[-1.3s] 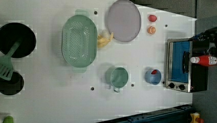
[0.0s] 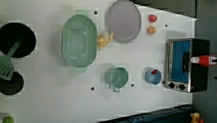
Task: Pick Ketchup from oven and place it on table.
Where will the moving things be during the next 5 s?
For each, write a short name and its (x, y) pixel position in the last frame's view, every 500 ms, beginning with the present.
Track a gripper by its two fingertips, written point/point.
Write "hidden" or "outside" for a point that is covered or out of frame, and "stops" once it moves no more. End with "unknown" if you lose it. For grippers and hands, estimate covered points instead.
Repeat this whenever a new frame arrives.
red ketchup bottle: (206, 60) (206, 60) (206, 60) (206, 60) (206, 62) (207, 63) (204, 58) (198, 52) (192, 45) (165, 54) (152, 61)
black robot gripper: (211, 61)/(214, 78) outside outside (209, 54)/(208, 68) (208, 56)/(208, 69) (210, 57)/(209, 69) (204, 52)/(207, 63) (195, 45)/(203, 57) (186, 38)/(198, 50) (160, 48)/(173, 58) (148, 55)/(158, 65)

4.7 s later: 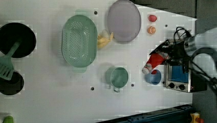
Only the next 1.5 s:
red ketchup bottle: (156, 60) (148, 62) (142, 65) (141, 67)
black robot gripper: (151, 54)/(162, 64) (146, 56)/(155, 66) (142, 57)/(149, 68) (142, 57)/(150, 69)

